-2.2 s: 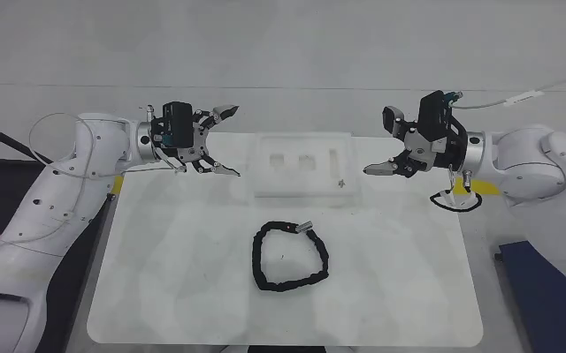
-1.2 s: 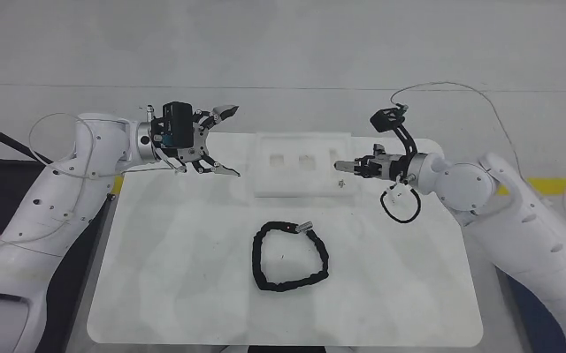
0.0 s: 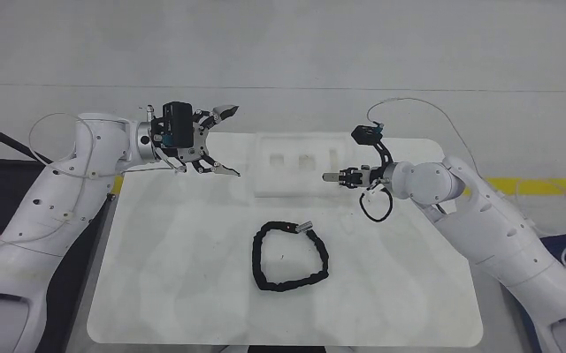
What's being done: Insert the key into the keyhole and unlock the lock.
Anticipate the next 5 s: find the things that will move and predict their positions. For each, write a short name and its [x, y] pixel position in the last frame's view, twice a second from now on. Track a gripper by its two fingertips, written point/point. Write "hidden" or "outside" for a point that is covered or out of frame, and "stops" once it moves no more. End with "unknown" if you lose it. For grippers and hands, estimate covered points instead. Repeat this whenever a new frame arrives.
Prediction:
small metal key: [341, 184] hidden hidden hidden hidden [339, 180] [340, 177] [358, 166] [383, 145] stops
robot's left gripper: [236, 105]/[239, 176] [236, 105]/[239, 176] [236, 105]/[239, 176] [236, 105]/[239, 176] [236, 105]/[239, 176] [236, 105]/[239, 176] [236, 105]/[239, 176] [236, 105]/[239, 176] [239, 106]/[242, 178] [277, 148]/[273, 213] [284, 177]/[280, 235]
robot's right gripper: [322, 177]/[358, 175] [314, 185]/[349, 182] [323, 183]/[346, 181] [330, 183]/[344, 183] [339, 183]/[340, 183] [341, 179]/[342, 179] [336, 173]/[336, 173] [362, 167]/[362, 167] [386, 144]/[386, 144] stops

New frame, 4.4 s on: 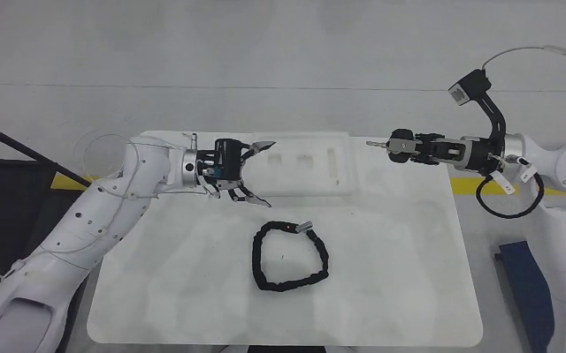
small metal key: [383, 145] [383, 145] [383, 145] [383, 145] [383, 145] [383, 145] [383, 145] [383, 145] [383, 145] [380, 147] [383, 171]
black chain lock: [290, 256] [290, 256] [290, 256] [290, 256] [290, 256] [290, 256] [290, 256] [290, 256] [291, 256] [293, 244] [310, 230]
robot's left gripper: [274, 141]/[270, 207] [284, 173]/[278, 232] [295, 193]/[290, 247] [296, 195]/[291, 248] [296, 195]/[292, 248] [299, 200]/[297, 245] [303, 209]/[301, 245] [304, 215]/[304, 239] [305, 226]/[305, 230] [310, 206]/[311, 211] [320, 203]/[321, 208]
robot's right gripper: [386, 144]/[386, 144] [386, 144]/[386, 144] [386, 144]/[386, 144] [386, 144]/[386, 144] [386, 144]/[386, 144] [386, 144]/[386, 144] [386, 144]/[386, 144] [386, 144]/[386, 144] [386, 144]/[386, 144] [386, 144]/[386, 144] [380, 171]/[380, 171]

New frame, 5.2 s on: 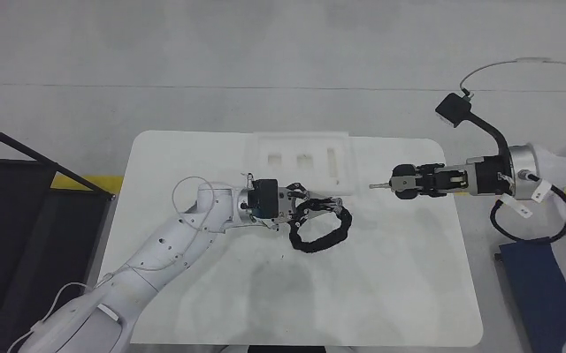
small metal key: [386, 185] [394, 187] [403, 188] [407, 192] [407, 196] [407, 201] [406, 200] [405, 199] [403, 200] [402, 202] [397, 211]
black chain lock: [320, 225] [332, 220] [344, 215] [351, 212] [355, 210] [358, 208] [360, 211] [360, 212] [359, 212] [357, 213] [354, 218]
robot's left gripper: [331, 200]/[332, 206] [356, 193]/[356, 200] [361, 192]/[361, 198] [365, 189]/[366, 196] [372, 191]/[373, 197] [377, 193]/[377, 199] [377, 196]/[378, 202] [378, 197]/[379, 203] [378, 197]/[379, 203] [375, 199]/[376, 205] [369, 205]/[369, 211]
robot's right gripper: [389, 184]/[389, 184] [409, 187]/[409, 187] [413, 187]/[413, 186] [412, 194]/[413, 194] [413, 201]/[413, 201] [410, 199]/[410, 199] [409, 199]/[409, 199] [407, 198]/[408, 198] [406, 198]/[407, 198] [404, 202]/[404, 202] [400, 212]/[401, 212]

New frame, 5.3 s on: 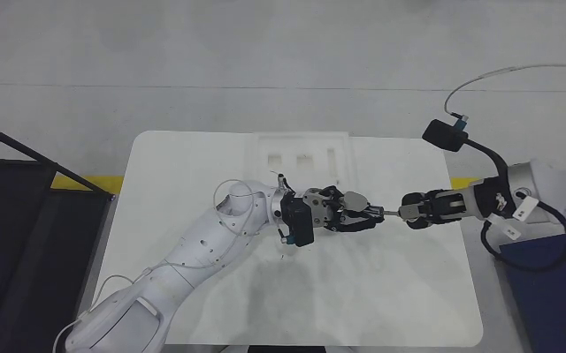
small metal key: [395, 213] [394, 213] [393, 212] [392, 210] [386, 208] [385, 195] [379, 181] [369, 179] [371, 179] [371, 181] [372, 191]
black chain lock: [353, 217] [354, 218] [354, 220] [354, 220] [352, 219] [347, 210] [336, 201] [326, 201] [329, 200] [331, 199] [331, 209]
robot's left gripper: [370, 206]/[370, 212] [371, 207]/[371, 213] [371, 208]/[371, 214] [372, 209]/[372, 215] [369, 206]/[370, 212] [364, 194]/[366, 200] [350, 183]/[351, 189] [341, 182]/[342, 188] [345, 180]/[347, 186] [349, 182]/[350, 187] [348, 191]/[348, 198]
robot's right gripper: [399, 213]/[399, 213] [397, 213]/[398, 213] [396, 211]/[396, 211] [393, 211]/[393, 211] [388, 207]/[388, 207] [377, 191]/[395, 190] [393, 198]/[404, 161] [387, 209]/[398, 164] [375, 237]/[384, 179] [376, 235]/[385, 178] [376, 235]/[383, 161]

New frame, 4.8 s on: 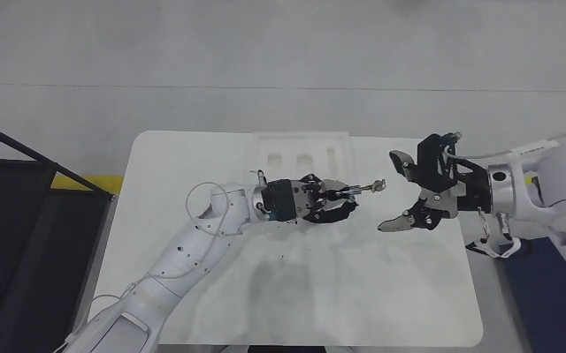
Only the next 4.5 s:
small metal key: [371, 187] [372, 196] [372, 197] [373, 202] [371, 200] [367, 206] [362, 215] [357, 223] stops
black chain lock: [332, 204] [331, 217] [332, 217] [336, 222] [338, 228] [337, 229] [334, 229] stops
robot's left gripper: [348, 187]/[349, 193] [349, 195]/[349, 201] [351, 195]/[351, 201] [353, 198]/[354, 204] [351, 198]/[352, 204] [344, 210]/[344, 215] [345, 198]/[345, 227] [298, 126]/[304, 195] [229, 108]/[247, 184] [219, 107]/[236, 184]
robot's right gripper: [381, 233]/[386, 163] [372, 227]/[379, 164] [370, 194]/[370, 193] [369, 203]/[370, 203] [366, 204]/[367, 203] [400, 190]/[413, 177] [407, 197]/[420, 180] [397, 202]/[403, 157] [387, 172]/[401, 118] [389, 169]/[403, 115]

